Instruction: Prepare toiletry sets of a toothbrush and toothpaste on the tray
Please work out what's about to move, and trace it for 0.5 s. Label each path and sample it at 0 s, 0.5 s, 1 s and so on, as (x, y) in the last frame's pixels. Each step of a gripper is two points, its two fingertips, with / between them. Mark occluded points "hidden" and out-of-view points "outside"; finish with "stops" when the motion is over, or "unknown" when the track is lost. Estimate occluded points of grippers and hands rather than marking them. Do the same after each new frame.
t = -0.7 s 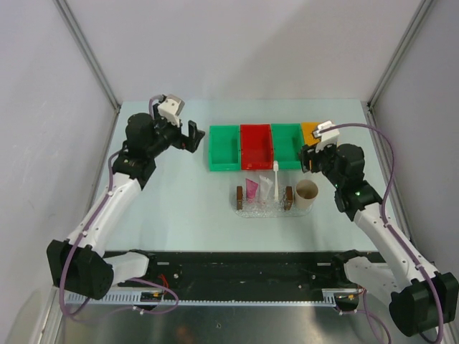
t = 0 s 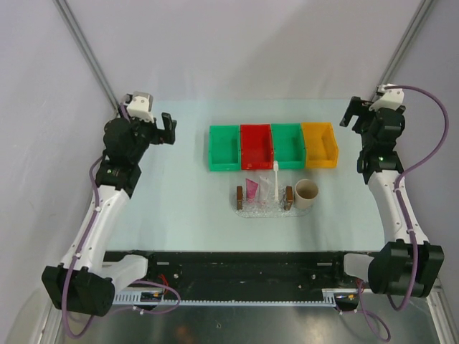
robot's left gripper: (147, 116)/(175, 121) (137, 124)/(164, 126)
robot's right gripper: (348, 109)/(377, 114) (337, 114)/(366, 117)

